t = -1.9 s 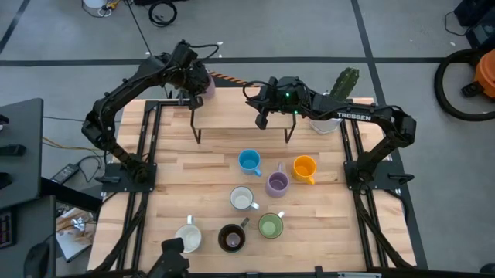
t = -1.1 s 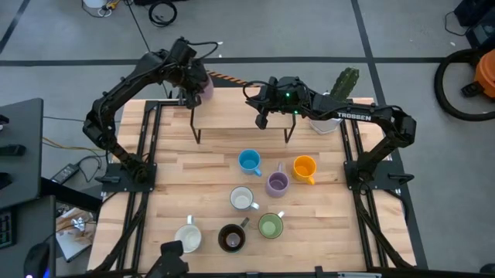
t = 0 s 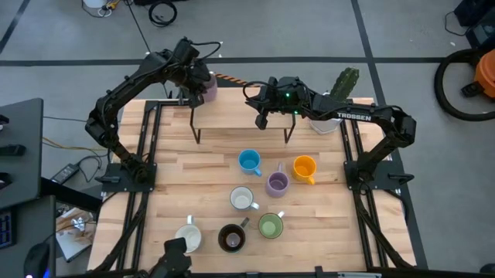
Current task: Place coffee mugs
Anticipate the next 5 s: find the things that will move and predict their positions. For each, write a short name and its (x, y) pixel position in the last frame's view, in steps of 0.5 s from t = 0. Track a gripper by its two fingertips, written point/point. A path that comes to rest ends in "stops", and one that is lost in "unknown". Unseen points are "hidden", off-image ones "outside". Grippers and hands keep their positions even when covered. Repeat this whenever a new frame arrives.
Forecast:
robot's left gripper: (206, 89)/(207, 92) (209, 83)/(210, 91) (207, 81)/(209, 88) (207, 82)/(208, 89) (209, 83)/(211, 92) (206, 78)/(209, 88) (216, 96)/(218, 107) (216, 126)/(217, 137) (208, 167)/(208, 178) (198, 203)/(198, 214) (194, 219)/(197, 229)
robot's right gripper: (245, 103)/(246, 100) (245, 103)/(246, 100) (245, 104)/(246, 101) (245, 104)/(246, 101) (245, 104)/(246, 101) (245, 104)/(246, 101) (249, 109)/(250, 106) (257, 110)/(257, 108) (253, 135)/(254, 133) (255, 149)/(255, 146) (255, 146)/(255, 143)

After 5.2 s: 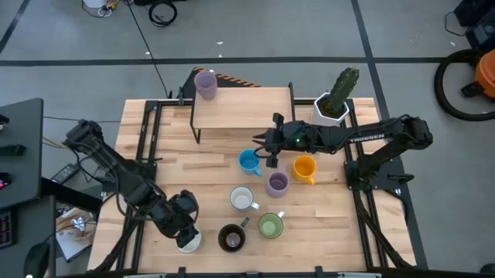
grey-green mug with white interior: (188, 237) (188, 237) (188, 237) (188, 237) (188, 237) (187, 235) (187, 231) (181, 227) (186, 198) (207, 149) (218, 117)
robot's left gripper: (195, 225)/(198, 234) (197, 233)/(201, 243) (192, 243)/(197, 252) (194, 242)/(200, 249) (194, 244)/(201, 250) (195, 243)/(201, 248) (193, 242)/(193, 243) (175, 229)/(174, 230) (185, 206)/(186, 206) (208, 161)/(208, 162) (217, 126)/(217, 126)
robot's right gripper: (252, 141)/(253, 138) (252, 140)/(252, 137) (252, 140)/(253, 137) (252, 140)/(252, 137) (252, 140)/(252, 137) (251, 139)/(252, 136) (251, 139)/(252, 136) (252, 141)/(252, 138) (258, 142)/(258, 139) (263, 138)/(264, 135) (266, 130)/(267, 127)

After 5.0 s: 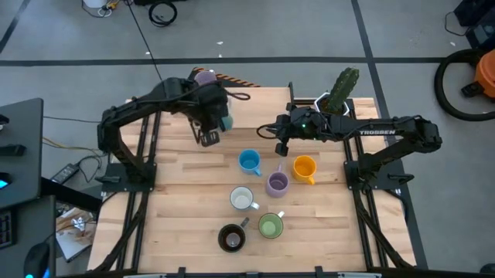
grey-green mug with white interior: (218, 117) (216, 108) stops
robot's left gripper: (217, 126)/(217, 126) (209, 117)/(209, 117) (208, 113)/(207, 114) (208, 113)/(207, 114) (205, 104)/(202, 112) (218, 100)/(217, 110) (229, 95)/(233, 104) (238, 115)/(240, 125) (222, 120)/(225, 129) (207, 119)/(212, 127) (202, 114)/(208, 121)
robot's right gripper: (266, 130)/(267, 127) (263, 130)/(264, 127) (261, 131)/(262, 128) (261, 131)/(262, 128) (261, 131)/(262, 128) (261, 131)/(262, 128) (261, 122)/(262, 119) (257, 117)/(257, 114) (245, 112)/(245, 109) (234, 98)/(234, 96) (229, 100)/(230, 98)

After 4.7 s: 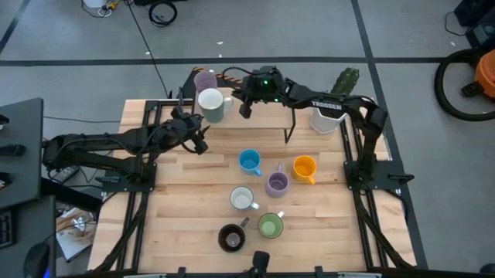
robot's left gripper: (204, 118)/(210, 125) (199, 110)/(205, 117) (194, 102)/(201, 109) (193, 109)/(199, 116) (191, 112)/(197, 119) (197, 120)/(202, 127) (207, 130)/(212, 137) (213, 126)/(217, 134) (215, 121)/(220, 129) (217, 120)/(221, 125) (216, 122)/(218, 124)
robot's right gripper: (231, 96)/(232, 93) (227, 105)/(228, 103) (223, 109)/(223, 107) (229, 111)/(230, 109) (221, 118)/(221, 116) (218, 118)/(218, 116) (227, 118)/(227, 115) stops

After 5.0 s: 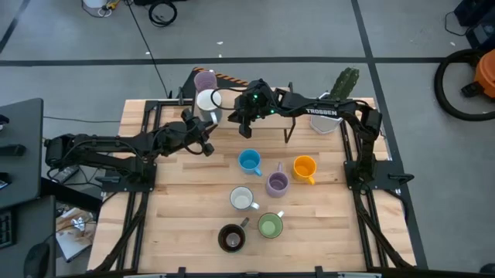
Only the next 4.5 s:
robot's left gripper: (216, 122)/(218, 124) (215, 125)/(216, 125) (209, 125)/(209, 126) (207, 124)/(208, 125) (204, 122)/(207, 125) (201, 119)/(205, 123) (196, 118)/(200, 122) (199, 132)/(201, 137) (202, 145)/(204, 151) (199, 152)/(200, 158)
robot's right gripper: (228, 121)/(228, 119) (228, 122)/(228, 120) (223, 123)/(223, 121) (223, 123)/(223, 121) (223, 123)/(223, 121) (224, 124)/(224, 122) (225, 125)/(225, 123) (234, 125)/(234, 123) (232, 144)/(232, 142) (236, 162)/(236, 160)

